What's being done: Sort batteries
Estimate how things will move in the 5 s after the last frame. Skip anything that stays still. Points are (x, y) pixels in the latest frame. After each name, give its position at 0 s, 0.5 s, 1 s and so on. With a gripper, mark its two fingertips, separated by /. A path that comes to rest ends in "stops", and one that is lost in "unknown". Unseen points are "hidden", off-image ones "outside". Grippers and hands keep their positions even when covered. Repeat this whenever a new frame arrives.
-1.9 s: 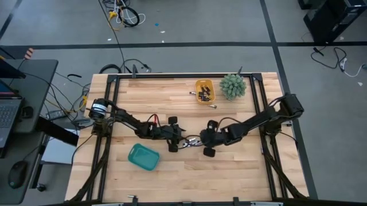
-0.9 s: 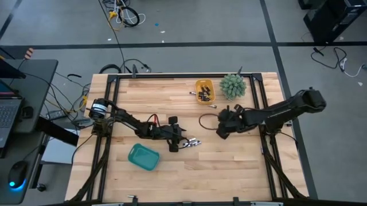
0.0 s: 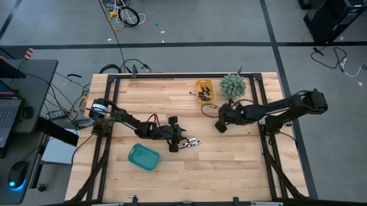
robot's left gripper: (186, 131)/(186, 137) (186, 131)/(186, 137) (186, 131)/(186, 137) (186, 131)/(186, 137) (188, 130)/(188, 136) (187, 130)/(187, 136) (187, 128)/(187, 134) (164, 108)/(167, 113) (129, 109)/(129, 109) (120, 115)/(120, 115) (117, 119)/(117, 119)
robot's right gripper: (221, 116)/(223, 114) (233, 104)/(233, 104) (229, 105)/(229, 105) (230, 99)/(230, 99) (229, 99)/(229, 99) (222, 103)/(222, 103) (220, 104)/(220, 104) (214, 105)/(214, 105) (207, 108)/(207, 108) (199, 112)/(199, 112) (198, 112)/(198, 112)

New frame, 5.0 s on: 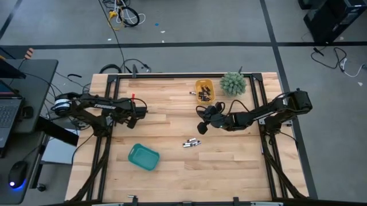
robot's left gripper: (117, 119)/(117, 119) (114, 119)/(114, 119) (120, 119)/(121, 119) (121, 123)/(121, 123) (119, 127)/(119, 127) (118, 130)/(118, 130) (119, 129)/(120, 132) (120, 131)/(122, 134) (122, 132)/(123, 135) (123, 130)/(124, 131) (122, 125)/(123, 125)

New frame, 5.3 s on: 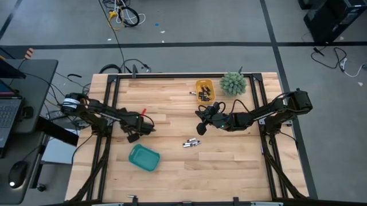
robot's left gripper: (126, 125)/(126, 125) (130, 120)/(130, 120) (118, 120)/(119, 121) (119, 119)/(120, 121) (122, 119)/(126, 123) (121, 120)/(125, 124) (123, 121)/(126, 125) (125, 122)/(127, 124) (129, 119)/(129, 119) (136, 117)/(136, 117) (138, 117)/(138, 117)

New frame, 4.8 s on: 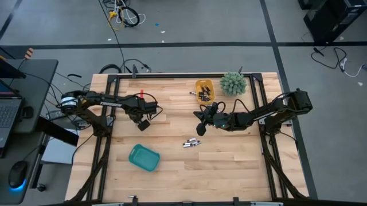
robot's left gripper: (136, 117)/(136, 117) (141, 116)/(141, 116) (144, 115)/(144, 115) (145, 119)/(145, 119) (143, 123)/(143, 124) (148, 125)/(151, 129) (150, 127)/(153, 132) (150, 128)/(153, 133) (151, 129)/(154, 134) (147, 127)/(151, 132) (146, 129)/(149, 133)

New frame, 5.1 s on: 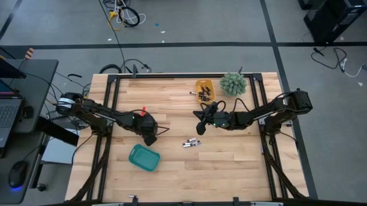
black battery: hidden hidden hidden hidden hidden (186, 125) (188, 125) (190, 125) (191, 123) (193, 113) (195, 103)
robot's left gripper: (146, 129)/(149, 132) (148, 130)/(148, 130) (150, 129)/(150, 129) (152, 128)/(152, 128) (166, 126)/(166, 126) (185, 125)/(185, 125) (186, 125)/(186, 125) (190, 125)/(190, 126) (193, 125)/(193, 125) (193, 123)/(193, 124) (188, 118)/(190, 125)
robot's right gripper: (193, 113)/(193, 113) (193, 113)/(193, 113) (193, 113)/(193, 113) (193, 113)/(193, 113) (192, 115)/(192, 115) (190, 125)/(190, 124) (189, 127)/(190, 123) (189, 127)/(190, 123) (189, 126)/(189, 123) (189, 125)/(189, 124) (193, 112)/(193, 111)

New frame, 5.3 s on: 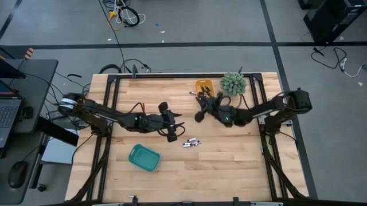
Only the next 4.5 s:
black battery: (197, 97) hidden hidden hidden hidden hidden (205, 99) stops
robot's left gripper: (182, 115)/(184, 122) (176, 112)/(178, 119) (176, 112)/(179, 119) (172, 117)/(174, 123) (137, 150)/(139, 157) (131, 176)/(131, 184) (128, 200)/outside (127, 204)/outside (130, 189)/(129, 197) (133, 190)/(132, 198)
robot's right gripper: (196, 97)/(197, 96) (202, 90)/(202, 89) (202, 91)/(203, 90) (201, 92)/(202, 91) (199, 92)/(201, 90) (195, 98)/(196, 96) (193, 114)/(194, 112) stops

